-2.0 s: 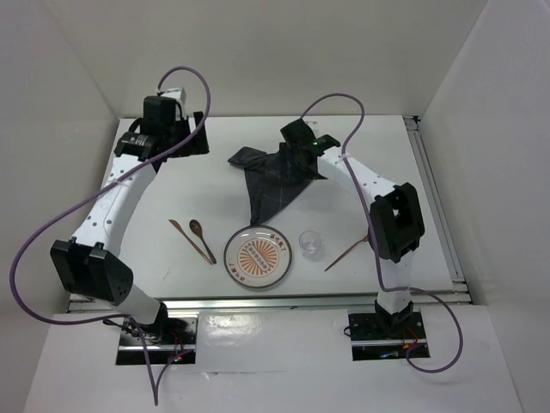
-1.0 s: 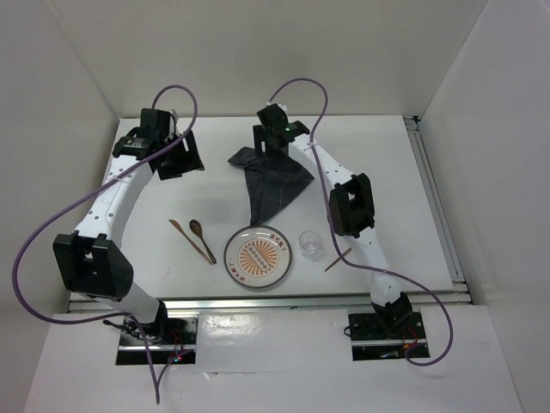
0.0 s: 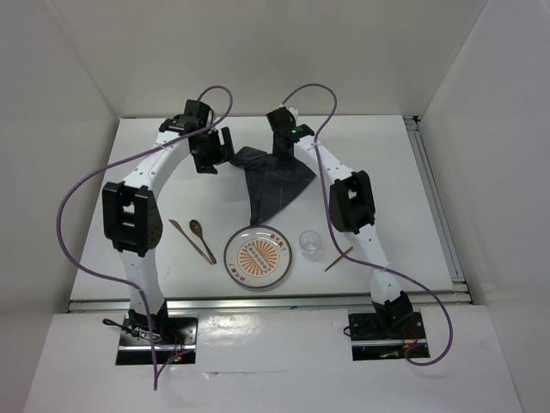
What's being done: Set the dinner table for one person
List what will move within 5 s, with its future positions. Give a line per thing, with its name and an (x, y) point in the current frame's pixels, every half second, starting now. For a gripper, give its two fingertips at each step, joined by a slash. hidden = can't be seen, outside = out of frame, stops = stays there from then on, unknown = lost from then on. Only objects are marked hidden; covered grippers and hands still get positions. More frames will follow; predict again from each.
dark checked cloth placemat: (273, 179) (273, 179) (273, 176) (270, 187) (272, 196) (272, 198) (272, 198) (272, 198) (273, 197) (290, 139) (282, 138)
robot's left gripper: (216, 172)/(237, 165) (238, 171)/(259, 162) (252, 164)/(252, 164) (226, 152)/(226, 151) (221, 150)/(225, 148) (266, 165)/(287, 158) (262, 170)/(283, 165) (277, 161)/(280, 160) (277, 159)/(277, 159) (232, 92)/(232, 92) (181, 75)/(181, 75)
robot's right gripper: (279, 155)/(284, 156) (285, 162)/(285, 162) (293, 140)/(293, 140) (334, 178)/(334, 178) (334, 172)/(350, 176) (331, 188)/(354, 192) (330, 206)/(351, 210) (337, 216)/(346, 218) (341, 215)/(341, 215) (346, 104)/(346, 104) (350, 100)/(350, 100)

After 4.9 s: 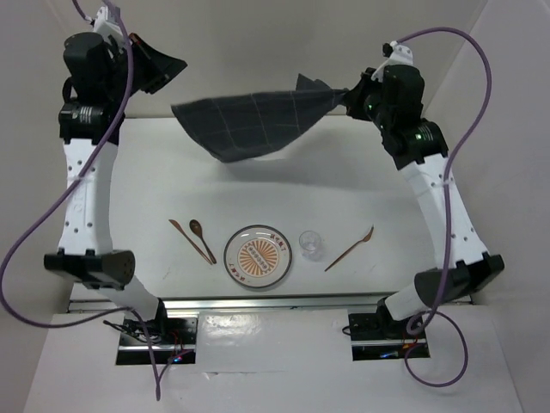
dark checked cloth placemat: (255, 120) (361, 191) (359, 193) (300, 135) (286, 148) (282, 159) (282, 159) (282, 159) (282, 160) (262, 151) (253, 151)
robot's left gripper: (184, 63)/(184, 63) (204, 117)/(204, 117) (278, 190)/(278, 190) (234, 148)/(235, 148) (222, 182)/(234, 166) (246, 171)/(256, 155) (260, 157)/(266, 141) (265, 145)/(267, 134) (266, 138)/(266, 137) (221, 104)/(221, 104) (198, 75)/(199, 75)
robot's right gripper: (348, 95)/(348, 95) (352, 126)/(352, 126) (346, 129)/(346, 129) (315, 69)/(315, 69) (318, 141)/(318, 141) (309, 162)/(309, 162) (308, 169)/(308, 169) (307, 171)/(307, 171) (306, 175)/(306, 175) (319, 164)/(319, 164) (328, 126)/(328, 126)

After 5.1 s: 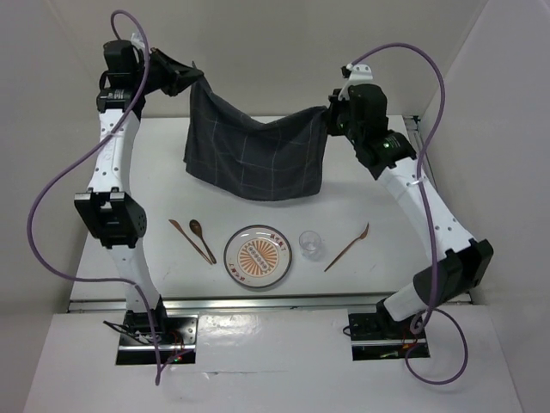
dark checked cloth placemat: (254, 152) (278, 125) (267, 155) (260, 192) (260, 192) (261, 186) (264, 182) (265, 187) (264, 193) stops
robot's left gripper: (201, 74)/(201, 73) (207, 75)/(208, 75) (182, 157)/(189, 137) (174, 155)/(174, 155) (209, 177)/(209, 177) (215, 182)/(215, 182) (218, 177)/(218, 177) (214, 182)/(214, 182) (209, 177)/(213, 174) (213, 168)/(218, 166) (218, 190)/(218, 190)
robot's right gripper: (327, 114)/(327, 114) (350, 80)/(350, 80) (333, 149)/(361, 151) (336, 176)/(343, 177) (317, 183)/(317, 183) (319, 178)/(319, 178) (319, 169)/(319, 169) (321, 175)/(321, 175) (323, 185)/(326, 186) (329, 193)/(335, 194) (325, 211)/(325, 211)

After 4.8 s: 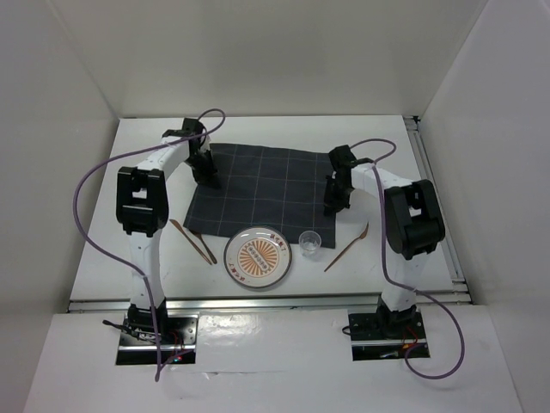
clear drinking glass: (310, 244) (310, 244) (310, 244) (310, 244) (310, 244) (312, 186) (312, 148) (319, 152) stops
robot's left gripper: (219, 187)/(219, 187) (219, 195)/(219, 195) (214, 191)/(216, 190) (190, 170)/(200, 166) (196, 187)/(207, 183) (201, 196)/(214, 193) (203, 228)/(226, 224) (213, 254)/(234, 250) (216, 260)/(235, 257) (222, 263)/(237, 260) (237, 264)/(238, 263)
robot's right gripper: (326, 213)/(326, 213) (326, 205)/(326, 205) (321, 187)/(336, 190) (311, 226)/(333, 229) (315, 241)/(326, 243) (322, 198)/(322, 198) (322, 149)/(322, 149) (321, 150)/(335, 154) (316, 138)/(340, 146) (333, 133)/(360, 143) (335, 162)/(363, 172)

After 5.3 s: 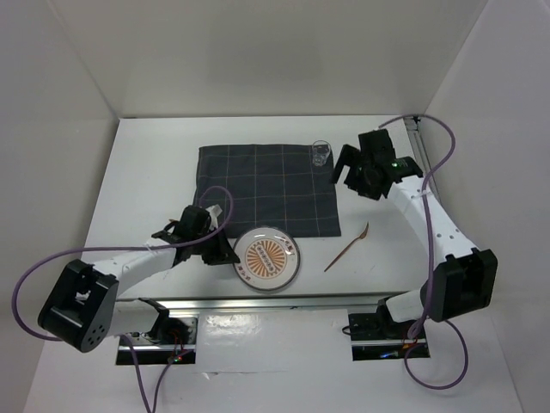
plate with orange sunburst: (266, 258) (267, 211) (269, 196) (272, 186) stops
copper fork: (348, 247) (348, 247) (348, 247) (348, 247) (348, 247) (346, 240) (289, 180) (228, 187) (223, 194) stops
robot's left gripper: (235, 260)/(237, 259) (236, 216)/(238, 215) (243, 195)/(245, 194) (247, 186)/(249, 185) (239, 194)/(251, 188) (224, 186)/(246, 179) (190, 161)/(217, 154) (159, 211)/(186, 195) (162, 236)/(186, 218) (153, 228)/(178, 209) (153, 228)/(177, 208)
robot's right gripper: (333, 182)/(359, 193) (340, 231)/(359, 244) (338, 245)/(354, 257) (334, 247)/(351, 259) (337, 247)/(351, 258) (349, 251)/(349, 251) (292, 188)/(292, 188) (227, 193)/(227, 193) (216, 195)/(231, 196) (201, 226)/(214, 222) (201, 245)/(211, 240)

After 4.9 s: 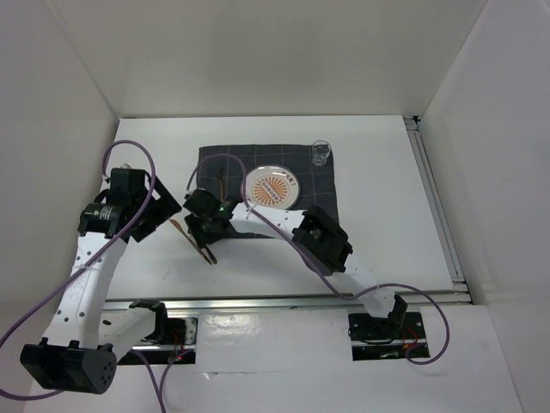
dark wooden spoon: (202, 239) (204, 240) (232, 261) (288, 226) (313, 200) (310, 196) hidden (309, 196) stops
copper knife: (190, 241) (190, 241) (190, 241) (190, 241) (190, 241) (190, 241) (190, 241) (190, 241) (189, 240) (197, 244) (208, 239)
robot's left gripper: (153, 228)/(178, 209) (152, 228)/(177, 209) (154, 226)/(179, 207) (166, 232)/(189, 215) (169, 240)/(192, 223) (168, 240)/(192, 224) (163, 228)/(188, 211) (134, 195)/(160, 175) (130, 205)/(157, 184) (131, 207)/(158, 186) (134, 203)/(161, 183)
robot's right gripper: (200, 246)/(212, 240) (208, 245)/(208, 245) (236, 263)/(236, 263) (295, 233)/(295, 233) (319, 199)/(319, 199) (308, 197)/(314, 197) (292, 189)/(305, 188) (192, 250)/(203, 242) (194, 250)/(200, 247) (203, 258)/(204, 258) (259, 223)/(260, 222)

